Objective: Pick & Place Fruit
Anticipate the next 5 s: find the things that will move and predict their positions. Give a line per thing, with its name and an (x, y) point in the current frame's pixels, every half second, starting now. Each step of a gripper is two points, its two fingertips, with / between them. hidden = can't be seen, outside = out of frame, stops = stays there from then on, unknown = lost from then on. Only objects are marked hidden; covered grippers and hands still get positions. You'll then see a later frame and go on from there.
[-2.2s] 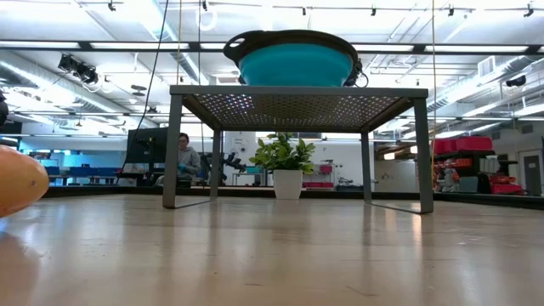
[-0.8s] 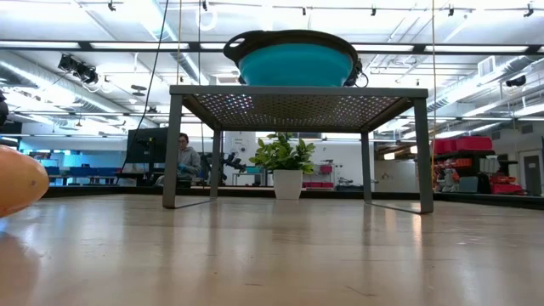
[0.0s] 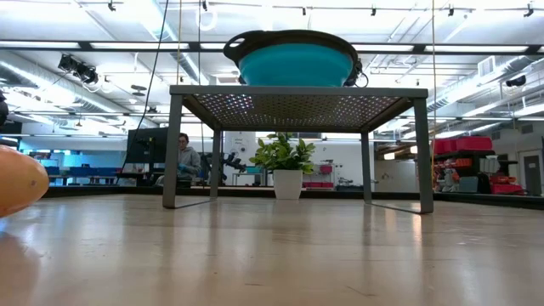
robot's right gripper: outside outside outside outside outside outside (523, 7)/(431, 30) outside outside outside outside

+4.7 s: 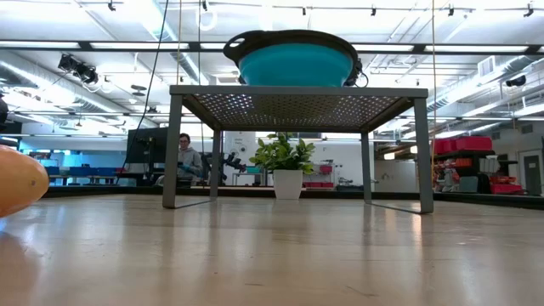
dark avocado: hidden hidden hidden hidden hidden hidden (342, 0) (334, 5) (326, 14) (326, 30) (328, 39)
robot's right gripper: outside outside outside outside outside outside outside outside/(327, 14) (322, 1)/(324, 20) (308, 39)/(311, 53) (309, 46)/(312, 59)

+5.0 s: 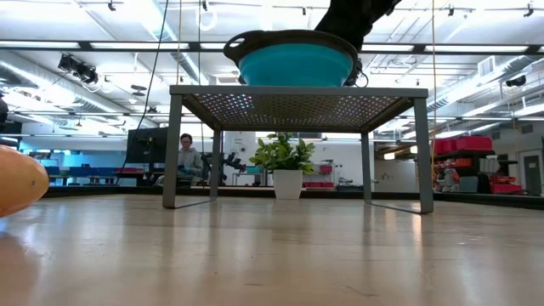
robot's right gripper: (309, 46)/(312, 59) (307, 44)/(312, 60) (308, 43)/(312, 60) (318, 15)/(321, 35) (323, 9)/(324, 26) outside/(324, 7) outside outside outside outside outside

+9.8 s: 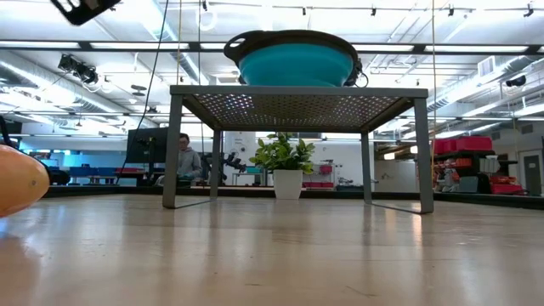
robot's left gripper: outside outside outside outside outside outside outside outside (21, 140)/outside (18, 149)/outside outside

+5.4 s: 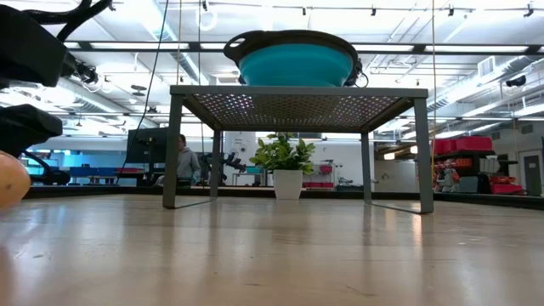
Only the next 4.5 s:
orange mango: (0, 179) (0, 179) (0, 179) (0, 175) (0, 159) (0, 151) (0, 154) (3, 132) (30, 78) (61, 53)
robot's left gripper: outside outside outside outside outside outside outside outside (37, 114)/outside (107, 90)/(75, 59)

